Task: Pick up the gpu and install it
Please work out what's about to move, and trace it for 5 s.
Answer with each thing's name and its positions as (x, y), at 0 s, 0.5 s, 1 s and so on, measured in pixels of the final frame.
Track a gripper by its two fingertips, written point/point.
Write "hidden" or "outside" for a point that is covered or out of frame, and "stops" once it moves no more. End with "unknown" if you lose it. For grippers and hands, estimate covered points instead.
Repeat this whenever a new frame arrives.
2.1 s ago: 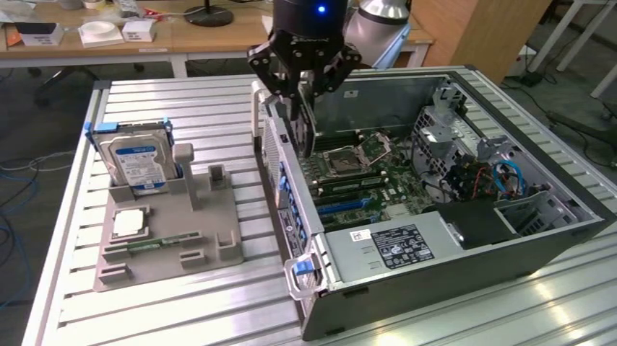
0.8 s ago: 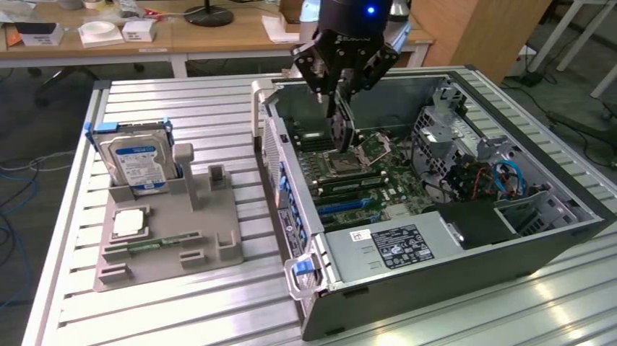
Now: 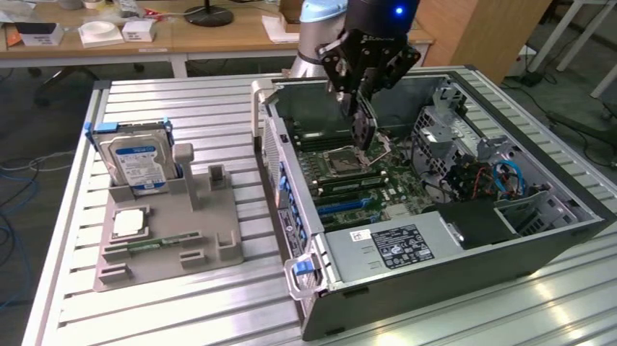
graphics card: (357, 109) (369, 107) (381, 105) (392, 104) (400, 103) (407, 102) stops
gripper: (358, 112)/(347, 113) (371, 111)/(360, 112) (383, 110)/(372, 111) (395, 109)/(385, 109) (406, 107)/(396, 108) (413, 107)/(403, 108) stops

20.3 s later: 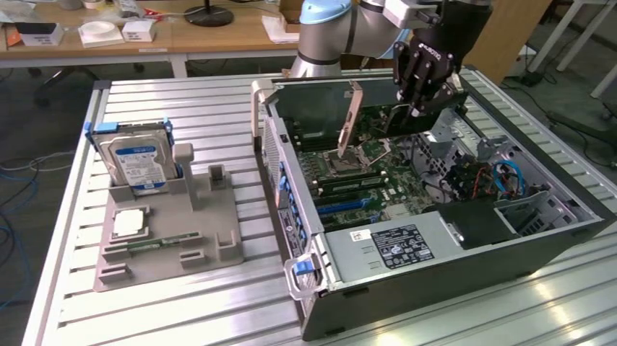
graphics card: (394, 120) (393, 120) (392, 121) (390, 124) (389, 127) (388, 130) (386, 133) (383, 137) (380, 140) (377, 143) (374, 146)
gripper: (400, 119)/(406, 126) (399, 119)/(405, 126) (399, 119)/(405, 126) (399, 120)/(405, 127) (397, 124)/(403, 131) (396, 128)/(401, 135) (394, 132)/(399, 140) (388, 135)/(393, 142) (387, 137)/(392, 145) (384, 142)/(389, 149) (383, 145)/(387, 152)

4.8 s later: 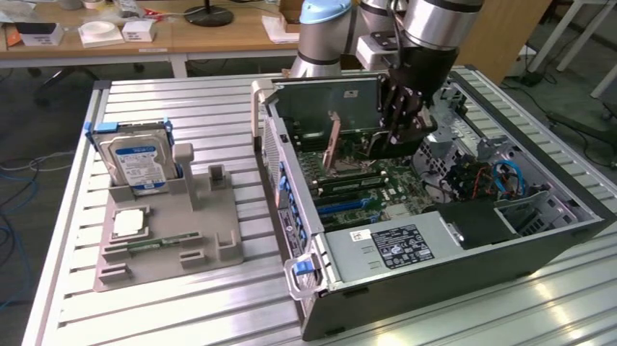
graphics card: (375, 145) (372, 148) (368, 151) (364, 155) (361, 159) (357, 163) (354, 167) (351, 171) (350, 174) (348, 178) (346, 181)
gripper: (383, 144)/(388, 151) (381, 148)/(386, 155) (376, 151)/(381, 158) (375, 153)/(379, 160) (372, 157)/(376, 164) (369, 161)/(373, 168) (365, 165)/(369, 173) (362, 169)/(366, 177) (362, 174)/(366, 181) (361, 177)/(365, 185) (357, 179)/(361, 187)

